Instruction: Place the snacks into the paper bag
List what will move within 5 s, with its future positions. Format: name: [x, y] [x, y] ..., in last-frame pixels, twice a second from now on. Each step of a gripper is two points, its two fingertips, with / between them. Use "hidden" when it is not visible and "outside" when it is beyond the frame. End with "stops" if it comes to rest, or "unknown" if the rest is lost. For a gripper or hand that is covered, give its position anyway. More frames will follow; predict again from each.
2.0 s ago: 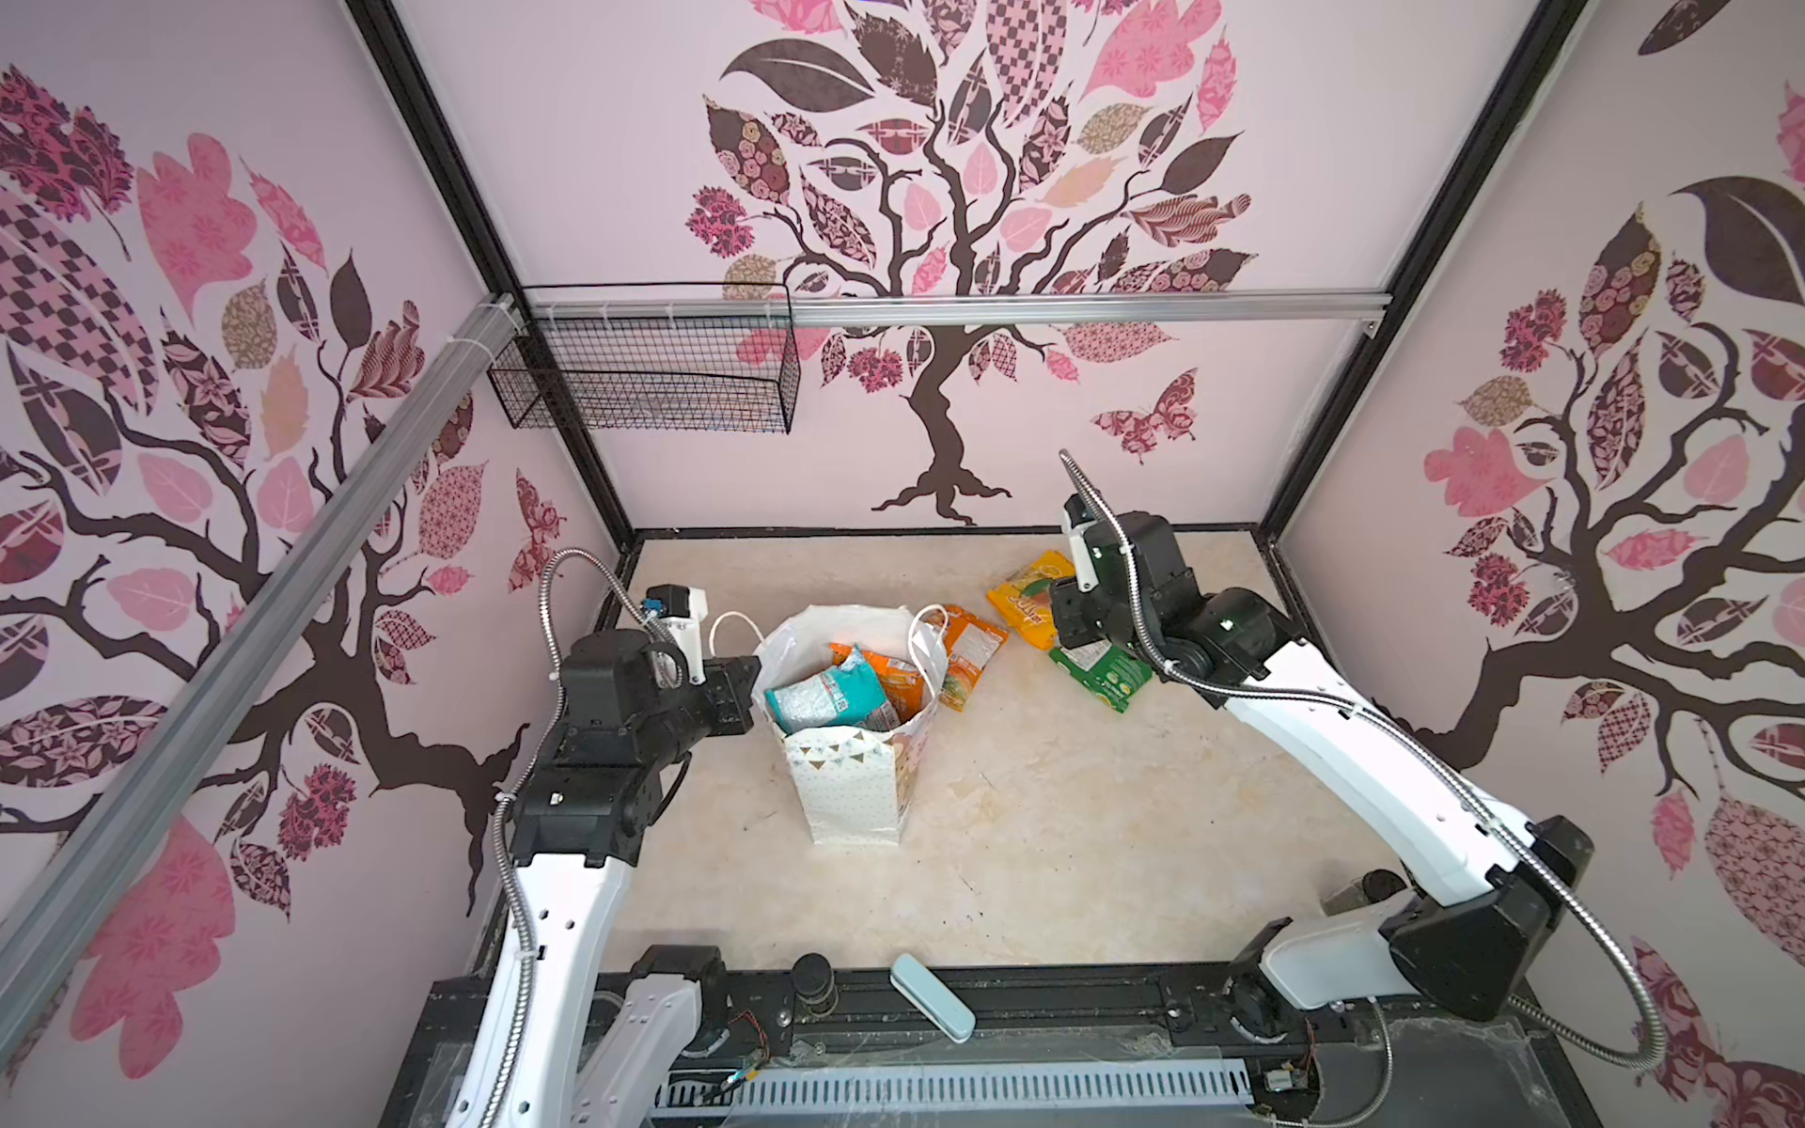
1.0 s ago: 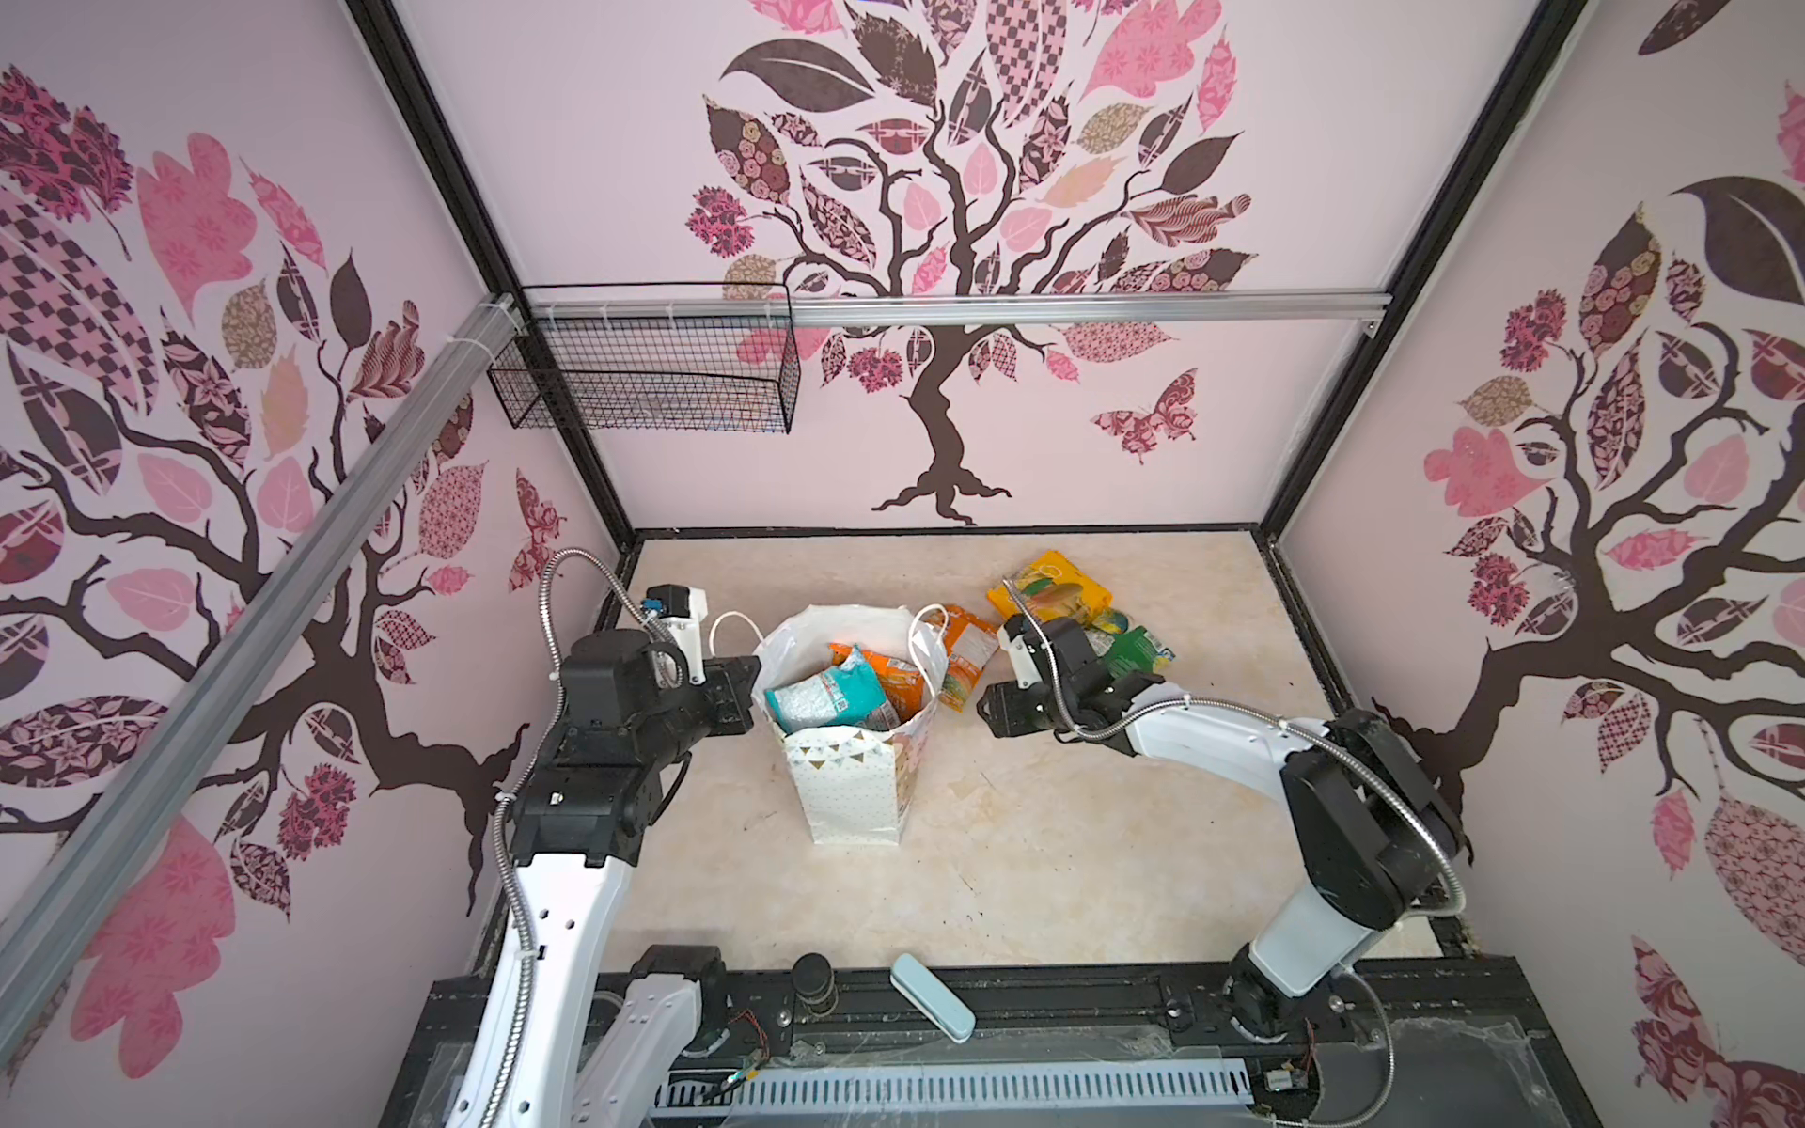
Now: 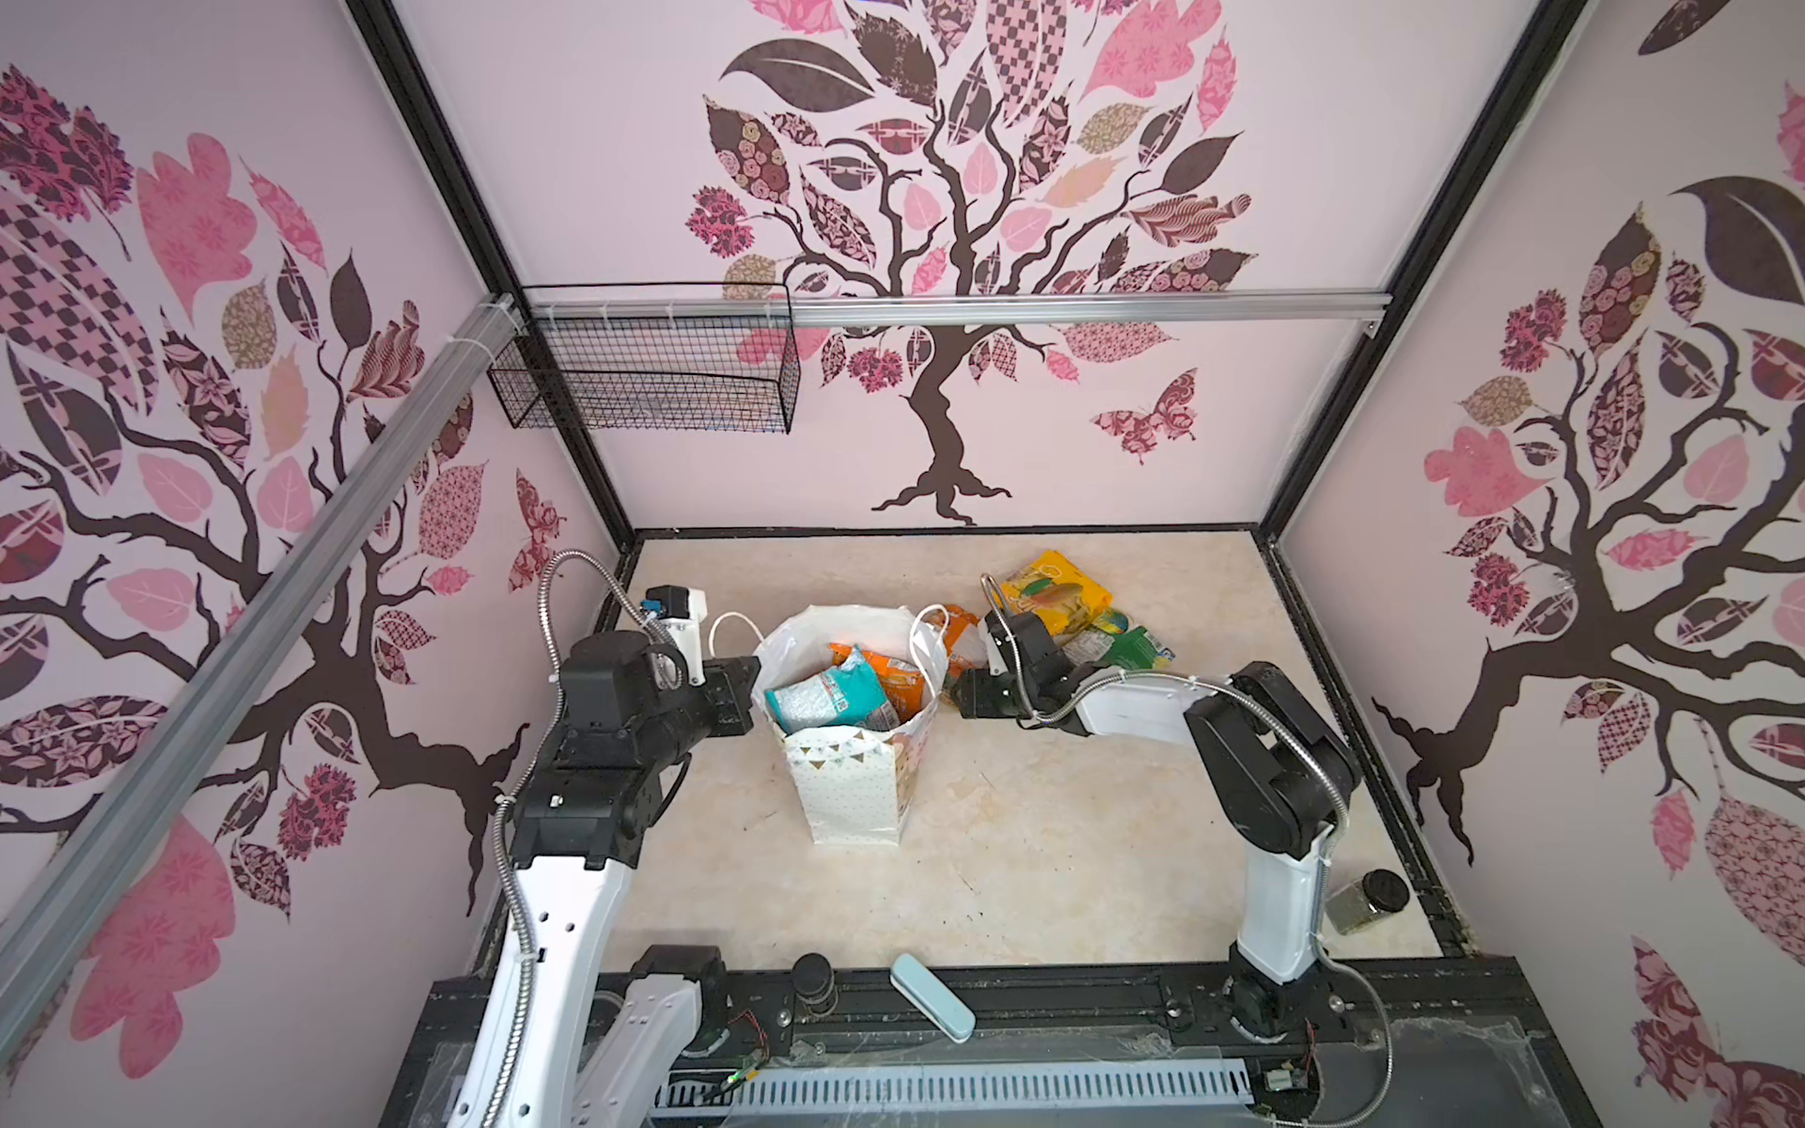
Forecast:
right gripper: [948, 674]/[953, 697] [958, 679]/[964, 700] [968, 683]/[974, 704] [979, 688]/[984, 708] [952, 690]/[962, 708] [941, 687]/[952, 704] [940, 681]/[949, 698] [949, 678]/[957, 693] [973, 676]/[978, 687] [985, 658]/[988, 667] [993, 647]/[996, 656]

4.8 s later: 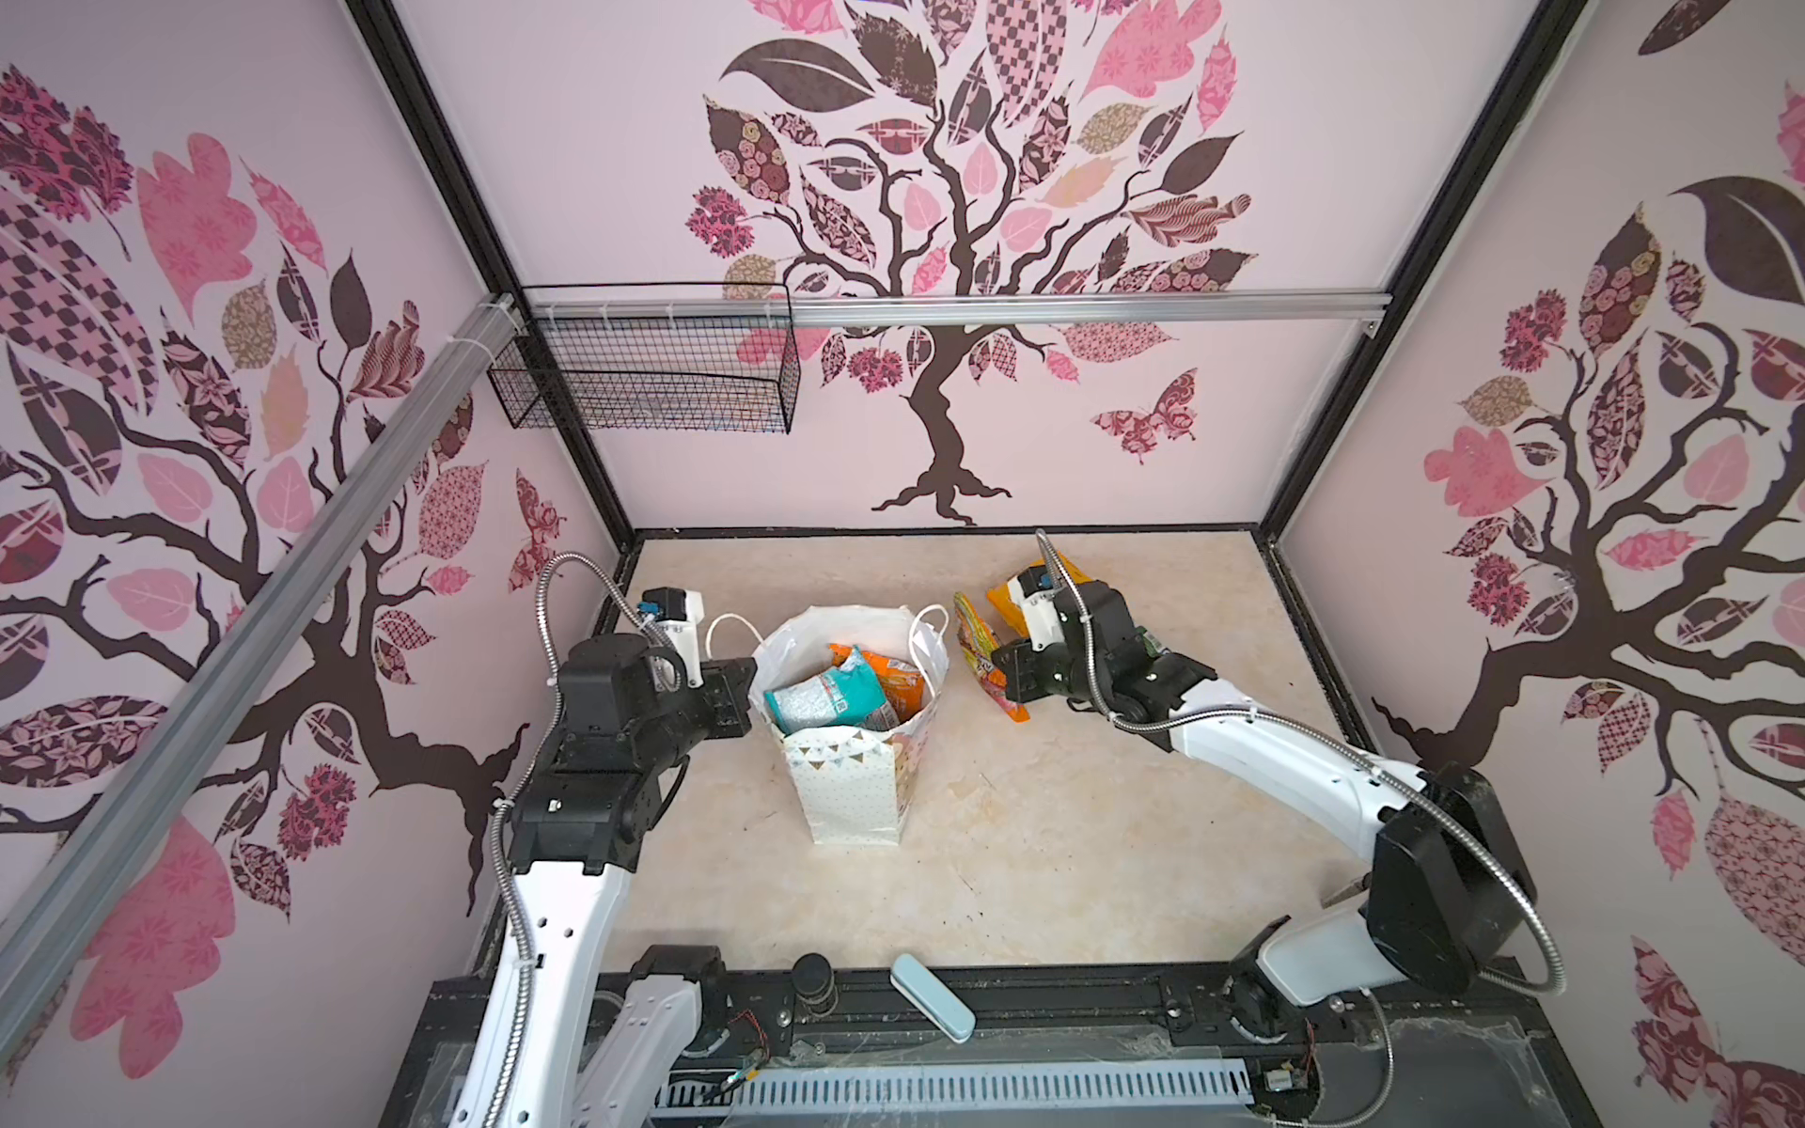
orange snack packet: [993, 654] [998, 637] [1007, 598] [995, 578] [933, 565] [845, 618] [869, 632] [879, 648] [872, 668] [866, 685] hidden
right gripper: [990, 654]/[993, 663] [998, 637]/[1001, 646] [1012, 598]/[1015, 606] [997, 579]/[1000, 587] [936, 567]/[939, 575] [849, 606]/[852, 614] [865, 633]/[870, 641] [871, 655]/[877, 664] [861, 672]/[866, 681] [848, 687]/[854, 696] [834, 668]/[854, 693]

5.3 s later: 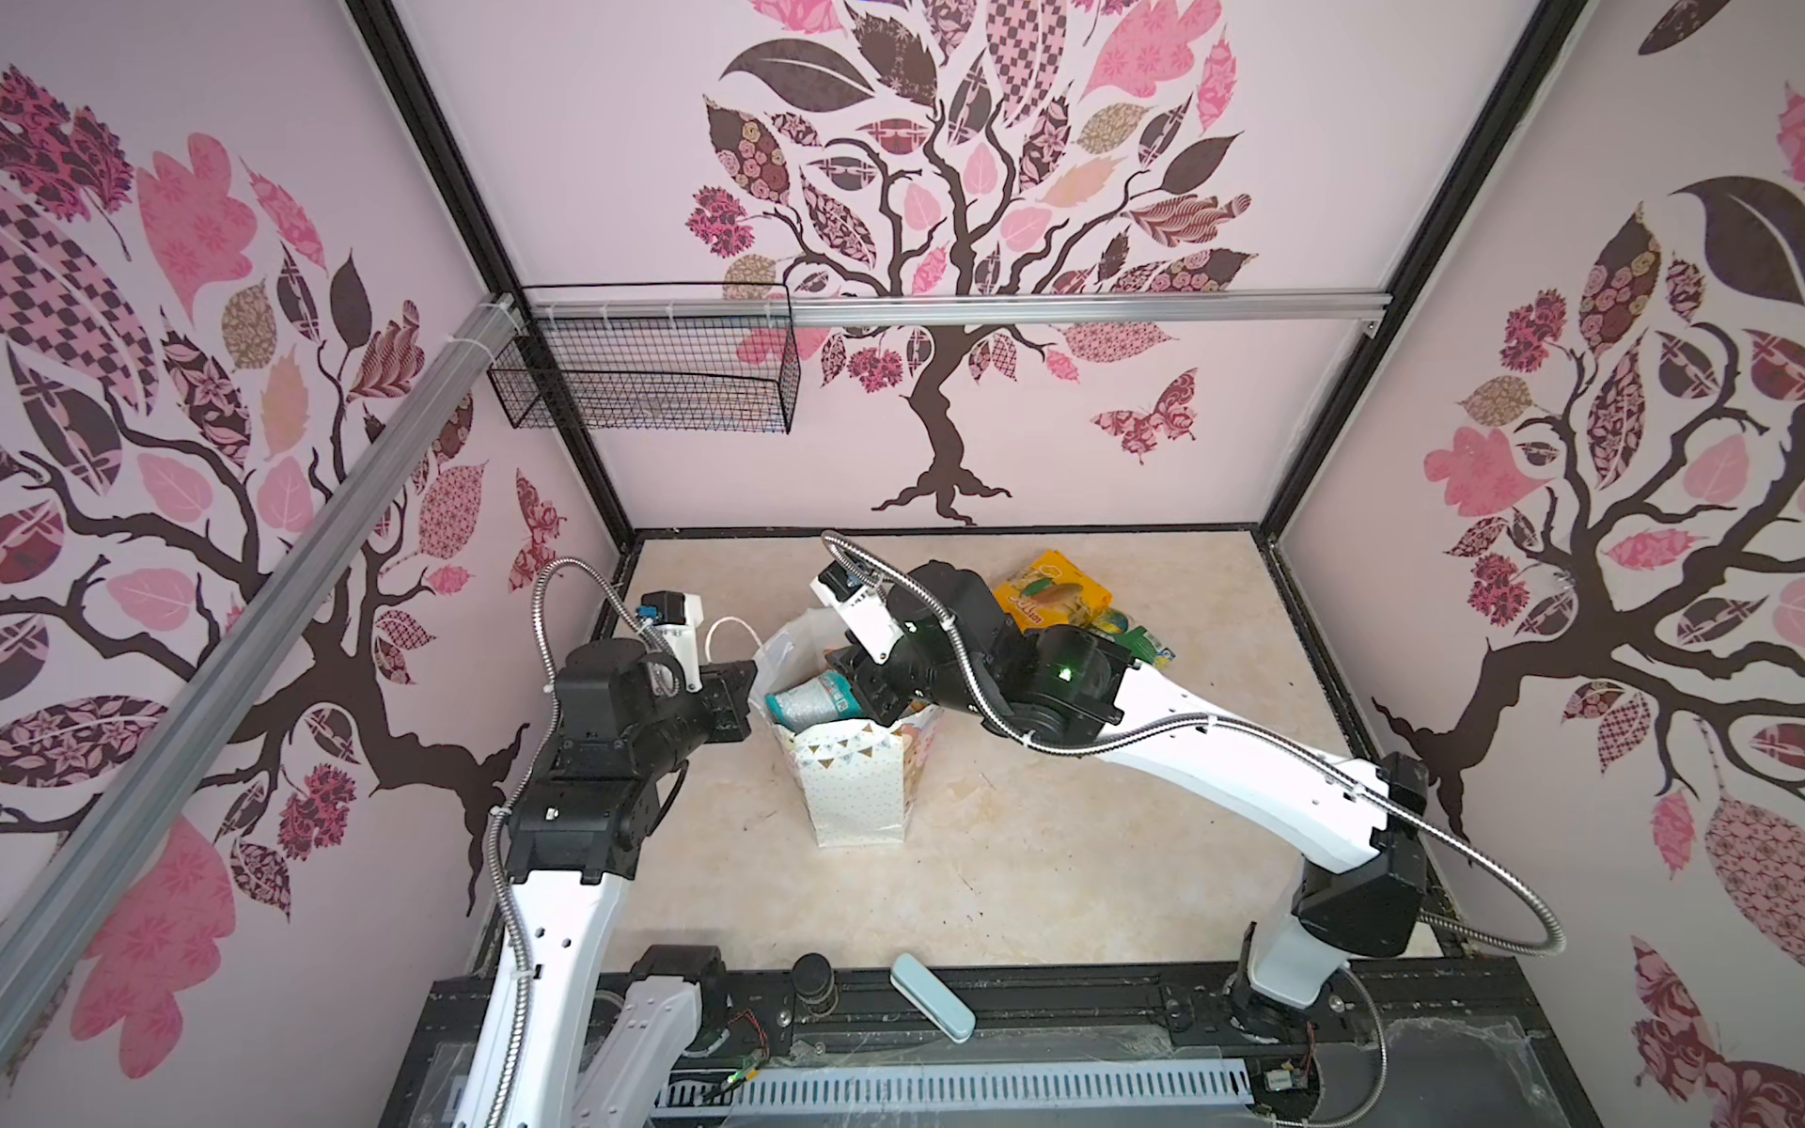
right gripper: [826, 657]/[854, 691] [959, 615]/[987, 646] [1064, 646]/[1085, 678] [1051, 694]/[1073, 716] [1034, 692]/[1058, 706] [1035, 684]/[1061, 694] [1043, 677]/[1072, 685] [1047, 675]/[1073, 683] [1056, 671]/[1073, 680] stops

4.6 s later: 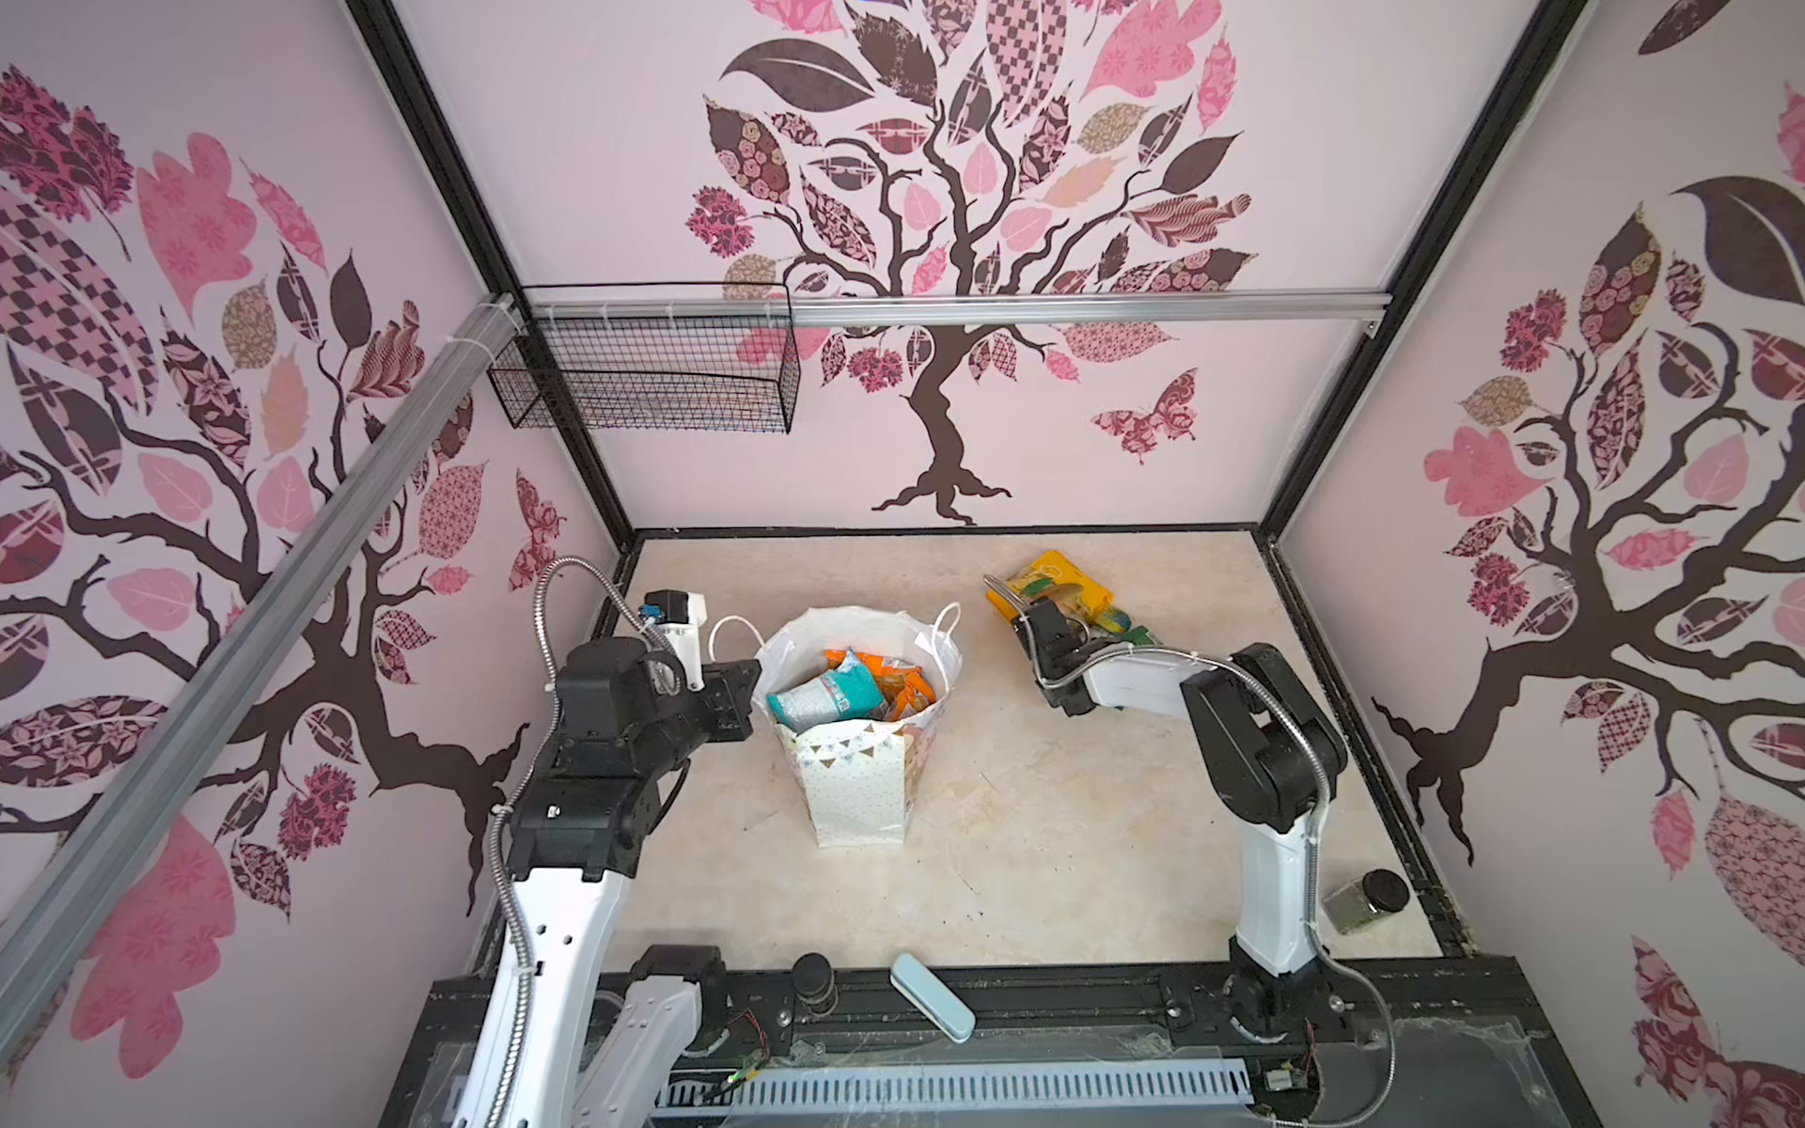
green snack packet: [1111, 654] [1108, 665] [1104, 670] [1100, 666] [1095, 658] [1089, 645] [1075, 595] [1036, 529] [970, 547] [906, 574] [872, 600]
right gripper: [1060, 671]/[1069, 680] [1064, 675]/[1073, 683] [1069, 673]/[1076, 681] [1074, 664]/[1080, 672] [1077, 655]/[1083, 664] [1085, 644]/[1088, 653] [1083, 592]/[1086, 601] [1051, 529]/[1054, 537] [990, 549]/[993, 557] [926, 575]/[928, 583] [889, 600]/[892, 608]

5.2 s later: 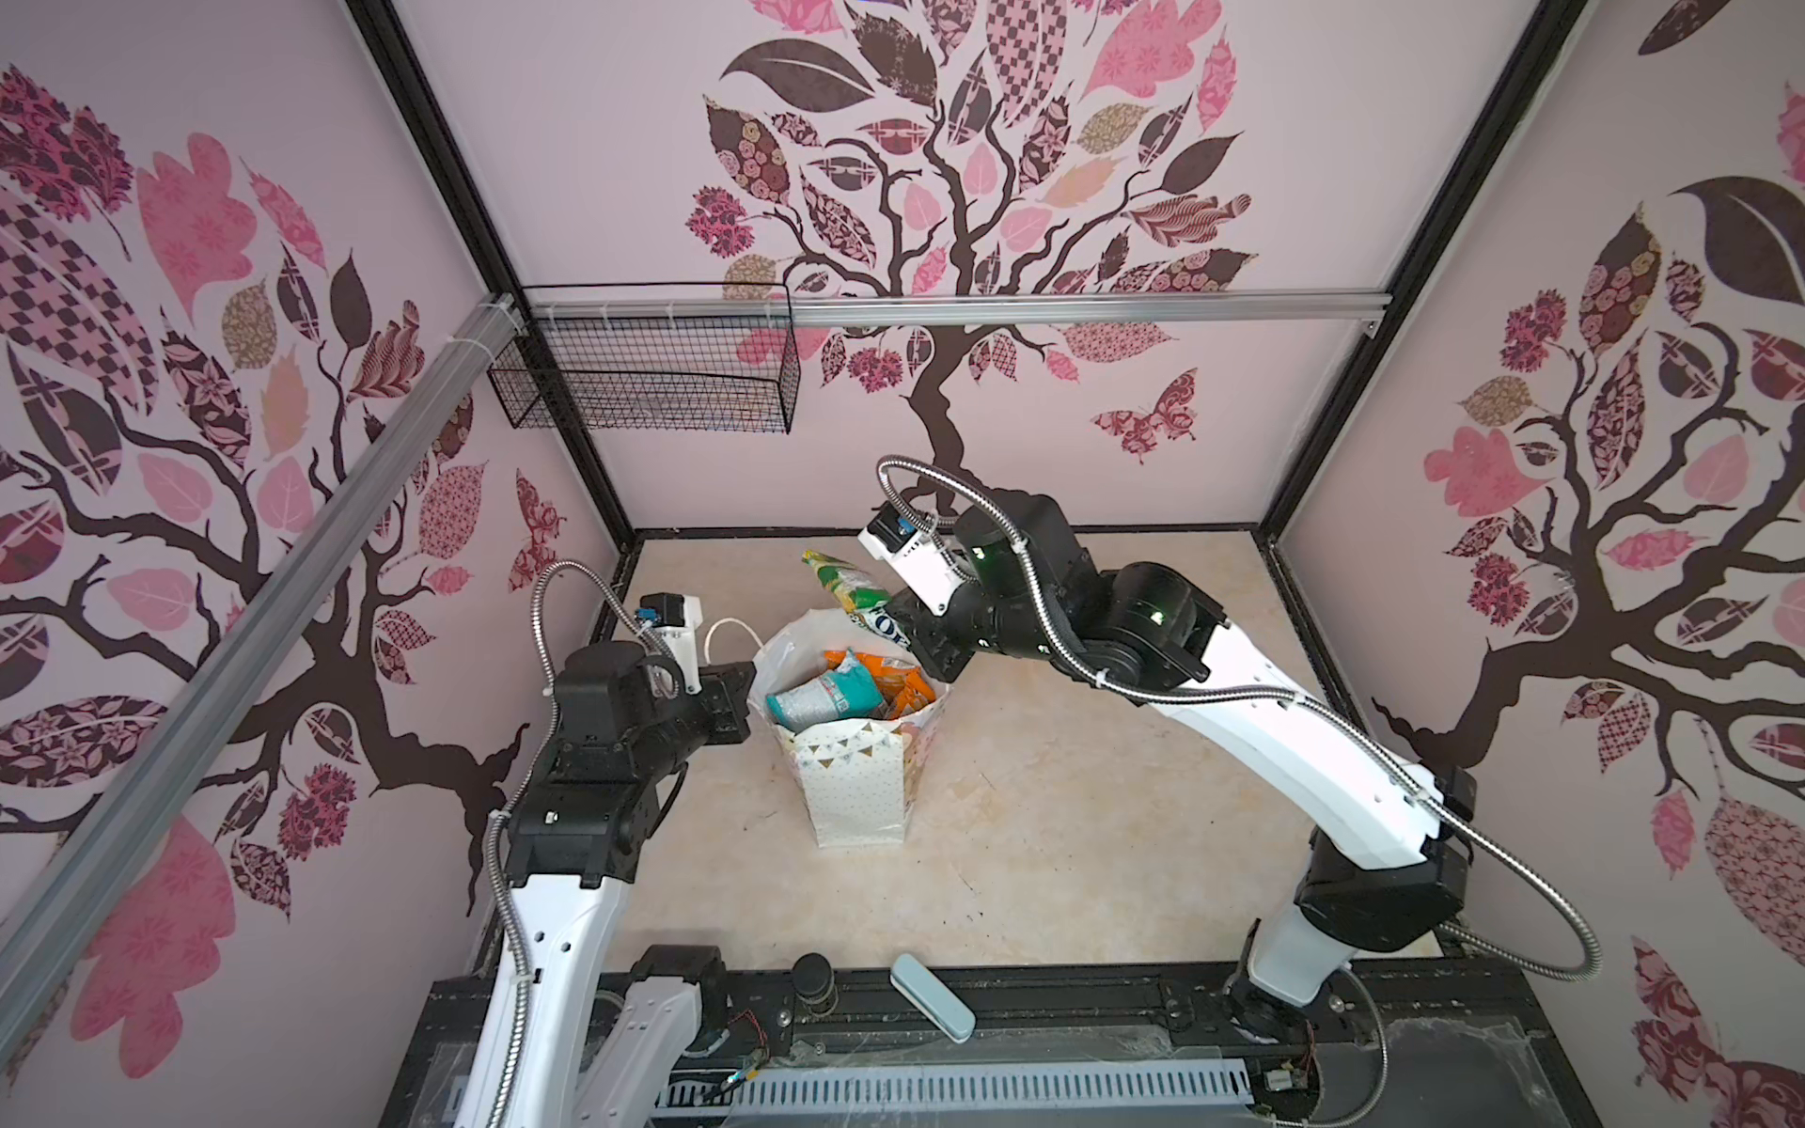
green snack packet: [866, 606] [866, 618] [853, 620] [845, 629] [848, 643] [846, 666] [843, 685] [866, 688] [867, 688] [869, 688] [857, 699]
left gripper: [756, 666]/[756, 674] [756, 666]/[756, 674] [756, 666]/[756, 674] [756, 666]/[756, 674] [756, 666]/[756, 674] [756, 666]/[756, 674] [756, 666]/[756, 674] [742, 634]/[747, 643] [790, 668]/[795, 677] [851, 686]/[853, 697] [874, 674]/[874, 688]
right gripper: [883, 606]/[886, 615] [877, 626]/[880, 634] [872, 626]/[875, 634] [871, 630]/[874, 639] [872, 646]/[875, 654] [866, 674]/[869, 682] [849, 685]/[857, 699] [922, 674]/[939, 691] [924, 663]/[941, 683] [923, 647]/[935, 665] [928, 666]/[931, 674]

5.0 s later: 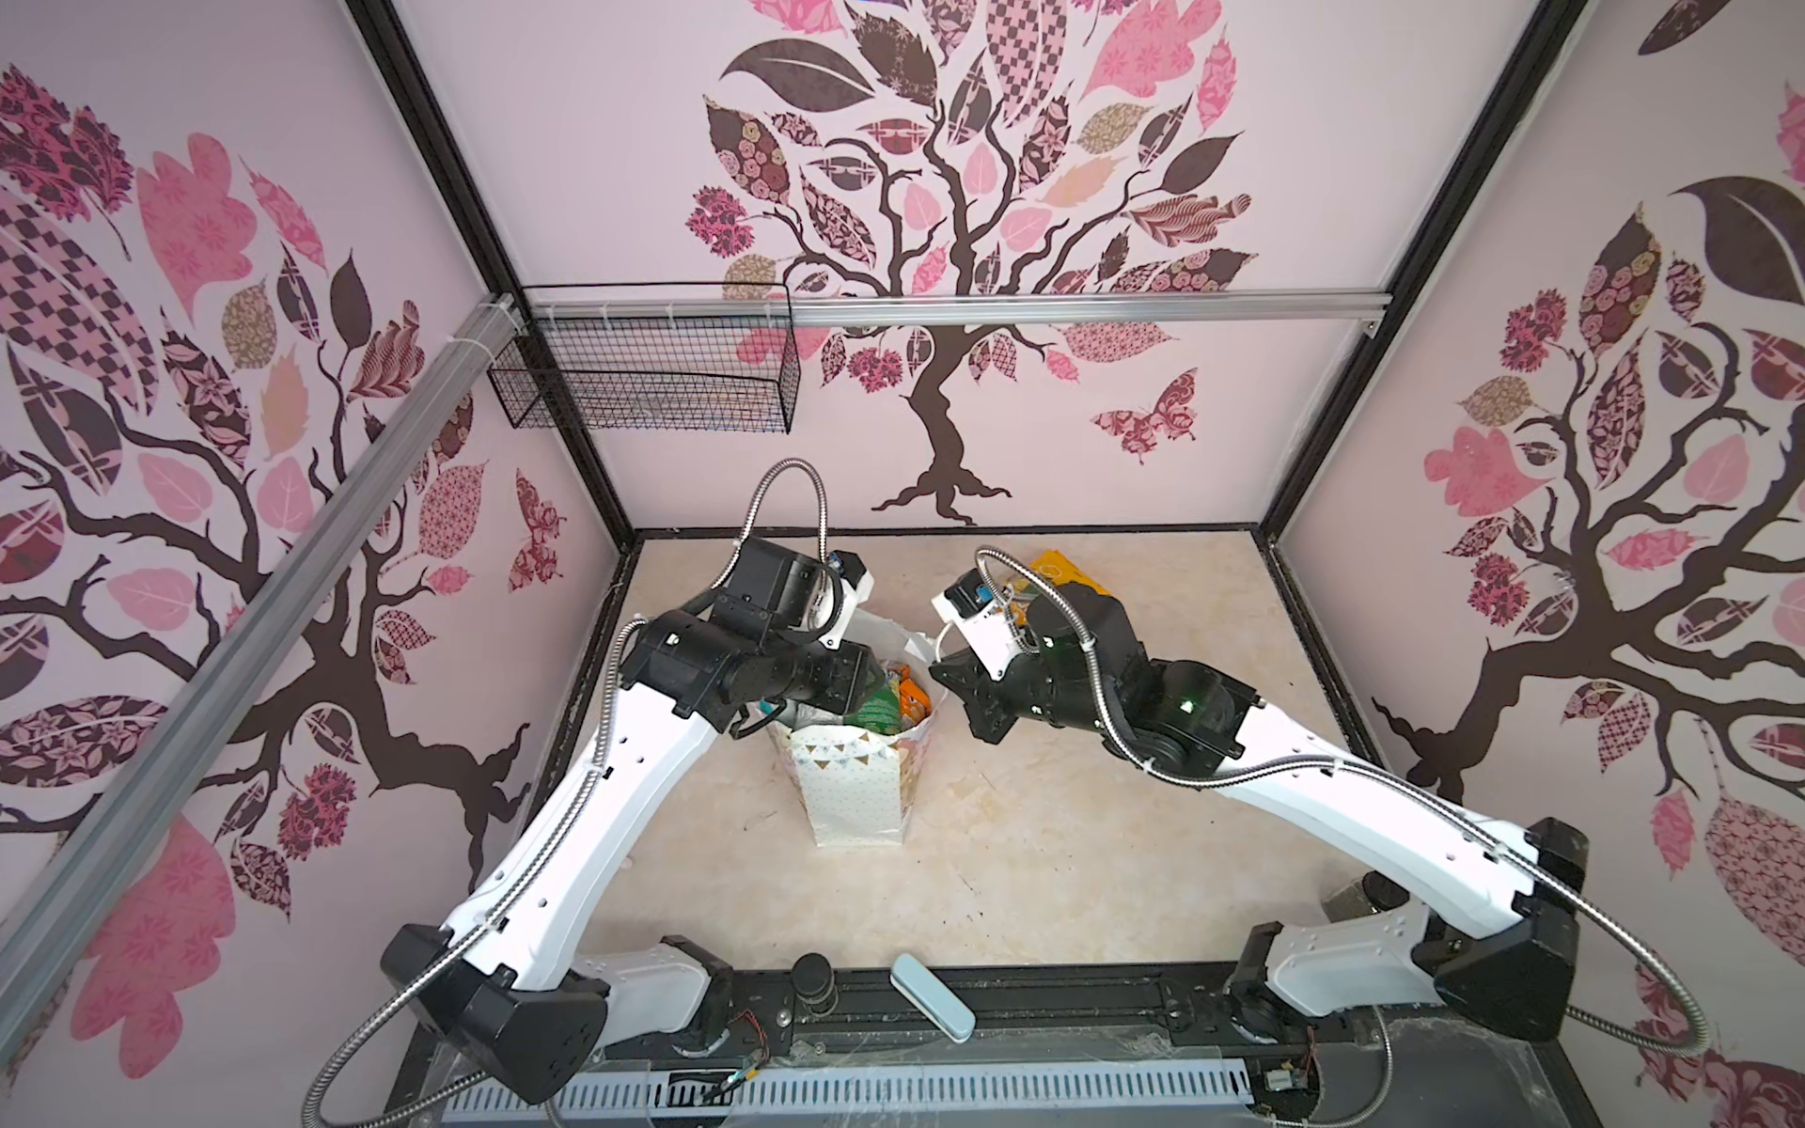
left gripper: [874, 674]/[874, 688] [863, 705]/[863, 716] [860, 711]/[860, 722] [858, 718]/[858, 729] [837, 694]/[838, 706] [766, 657]/[771, 671] [699, 650]/[709, 664] [716, 634]/[728, 649] [740, 651]/[753, 663] stops
right gripper: [928, 666]/[931, 674] [928, 668]/[931, 677] [928, 671]/[931, 680] [933, 671]/[935, 680] [938, 666]/[949, 663] [983, 650]/[1003, 642] [1078, 618]/[1091, 640] [1091, 654]/[1103, 680] [1063, 652]/[1077, 675] [1049, 653]/[1064, 674] [1039, 655]/[1054, 674]

